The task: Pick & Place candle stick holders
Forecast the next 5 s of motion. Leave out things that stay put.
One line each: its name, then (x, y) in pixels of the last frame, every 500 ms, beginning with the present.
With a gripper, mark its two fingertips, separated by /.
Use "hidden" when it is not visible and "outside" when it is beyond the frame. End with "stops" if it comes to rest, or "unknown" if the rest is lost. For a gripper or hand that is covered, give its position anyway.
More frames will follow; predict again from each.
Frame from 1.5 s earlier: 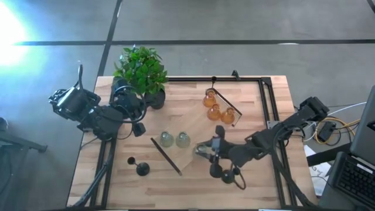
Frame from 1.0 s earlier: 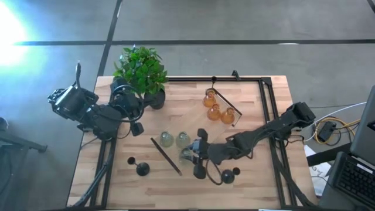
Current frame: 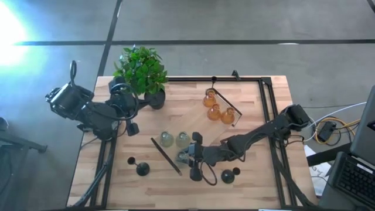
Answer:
robot's left gripper: (149, 102)/(149, 102) (148, 102)/(148, 103) (148, 102)/(148, 102) (147, 102)/(148, 102) (147, 102)/(147, 102) (147, 102)/(147, 102) (147, 102)/(147, 102) (147, 101)/(147, 102) (143, 102)/(143, 102) (143, 111)/(143, 111) (133, 142)/(133, 142)
robot's right gripper: (177, 159)/(178, 153) (176, 157)/(177, 152) (176, 157)/(177, 151) (176, 157)/(177, 150) (176, 159)/(177, 147) (177, 158)/(178, 147) (181, 158)/(182, 146) (190, 158)/(191, 146) (208, 148)/(209, 139) (237, 123)/(237, 123) (249, 118)/(249, 118)

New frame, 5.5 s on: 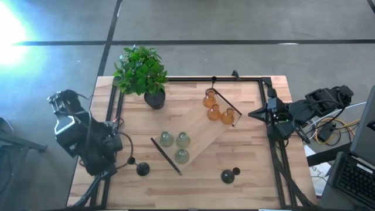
black candlestick holder: (139, 166) (139, 166) (139, 166) (139, 166) (139, 166) (139, 166) (139, 166) (140, 168) (137, 153) (143, 125) (167, 97)
robot's left gripper: (115, 161)/(115, 162) (112, 165)/(112, 165) (126, 170)/(126, 172) (130, 164)/(131, 171) (134, 159)/(135, 166) (135, 158)/(136, 165) (137, 160)/(138, 167) (138, 164)/(138, 165) (134, 150)/(134, 151) (133, 112)/(133, 113) (165, 88)/(165, 89)
robot's right gripper: (249, 115)/(249, 115) (249, 115)/(249, 115) (250, 106)/(250, 106) (252, 100)/(252, 100) (251, 100)/(251, 100) (251, 100)/(252, 100) (252, 99)/(252, 99) stops

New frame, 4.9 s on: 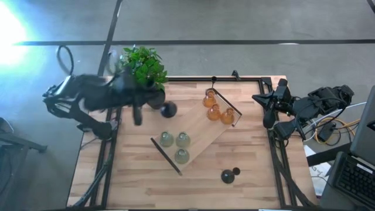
black candlestick holder: (162, 98) (182, 97) (186, 101) (178, 108) (173, 112) (173, 112) (173, 113) (174, 115) (174, 117) (175, 118) (177, 119)
robot's left gripper: (159, 91)/(159, 92) (185, 88)/(185, 89) (189, 91)/(189, 91) (178, 93)/(178, 94) (174, 100)/(174, 100) (174, 103)/(174, 104) (169, 102)/(169, 103) (171, 105)/(172, 105) (175, 107)/(175, 108) (176, 109)/(176, 109) (178, 109)/(178, 110)

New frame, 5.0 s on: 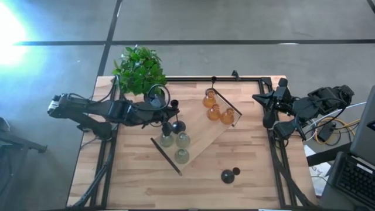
robot's left gripper: (178, 109)/(178, 110) (177, 109)/(178, 111) (177, 109)/(178, 112) (171, 107)/(173, 111) (167, 107)/(170, 114) (139, 105)/(143, 111) (133, 97)/(138, 102) stops
robot's right gripper: (252, 97)/(252, 97) (252, 97)/(253, 97) (252, 97)/(252, 97) (252, 97)/(252, 97) (252, 97)/(252, 97) (252, 130)/(252, 130) (252, 163)/(252, 163) (247, 165)/(247, 164) (241, 171)/(242, 163) (234, 176)/(234, 169) (230, 175)/(230, 171)

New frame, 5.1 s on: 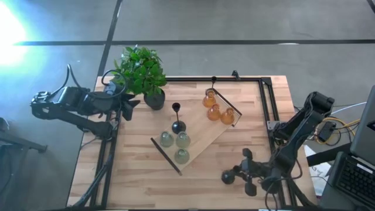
black candlestick holder: (231, 175) (229, 152) (215, 136) (203, 122) (197, 121) stops
robot's right gripper: (230, 174)/(230, 172) (229, 147)/(229, 146) (214, 124)/(214, 124) (200, 118)/(200, 118) (195, 115)/(195, 115) stops

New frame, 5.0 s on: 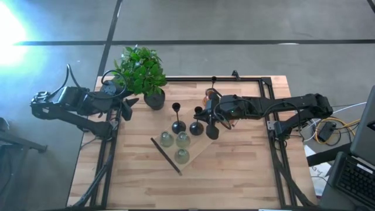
robot's left gripper: (133, 93)/(138, 99) (133, 93)/(138, 99) (133, 93)/(138, 99) (134, 93)/(139, 99) (134, 103)/(135, 111) (131, 113)/(130, 120) (134, 129)/(130, 137) (144, 130)/(141, 138) (146, 128)/(143, 136) stops
robot's right gripper: (194, 117)/(194, 116) (194, 118)/(195, 115) (195, 120)/(196, 113) (206, 116)/(207, 109) (234, 96)/(237, 89) (259, 77)/(263, 73) (244, 70)/(246, 67) (236, 66)/(237, 65) (228, 74)/(228, 73) (223, 81)/(223, 80) (219, 83)/(219, 80)

